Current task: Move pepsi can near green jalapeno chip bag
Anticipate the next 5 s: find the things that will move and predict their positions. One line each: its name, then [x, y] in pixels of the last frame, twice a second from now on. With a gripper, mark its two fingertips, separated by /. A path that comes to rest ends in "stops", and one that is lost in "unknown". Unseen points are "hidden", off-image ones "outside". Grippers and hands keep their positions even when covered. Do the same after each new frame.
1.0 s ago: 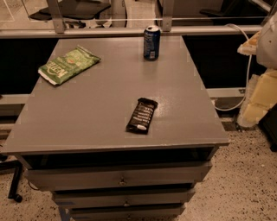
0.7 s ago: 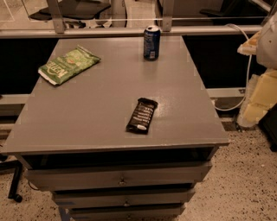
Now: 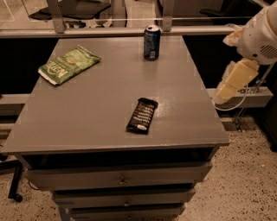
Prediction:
blue pepsi can: [151, 43] [151, 43] [151, 43] [151, 43] [151, 43] [152, 43] [152, 43] [153, 42] [153, 41] [149, 40] [136, 39]
robot gripper with yellow fingers: [216, 101]/[224, 41] [199, 79]/[215, 29] [182, 56]/[206, 17] [170, 52]/[194, 20] [165, 53]/[190, 21] [153, 53]/[179, 23] [140, 53]/[168, 25] [141, 49]/[160, 31] [142, 45]/[152, 36] [138, 43]/[148, 35] [126, 43]/[137, 34]

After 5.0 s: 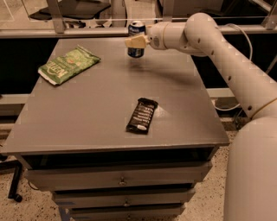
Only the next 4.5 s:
blue pepsi can: [136, 39] [119, 43] [107, 46] [101, 49] [98, 51] stops
robot gripper with yellow fingers: [126, 43]/[137, 34] [107, 46]/[119, 37] [96, 50]/[107, 40] [89, 54]/[101, 42] [88, 56]/[99, 43] [88, 56]/[99, 43] [88, 56]/[100, 43] [92, 61]/[109, 39] [95, 66]/[119, 35] [111, 61]/[135, 33]

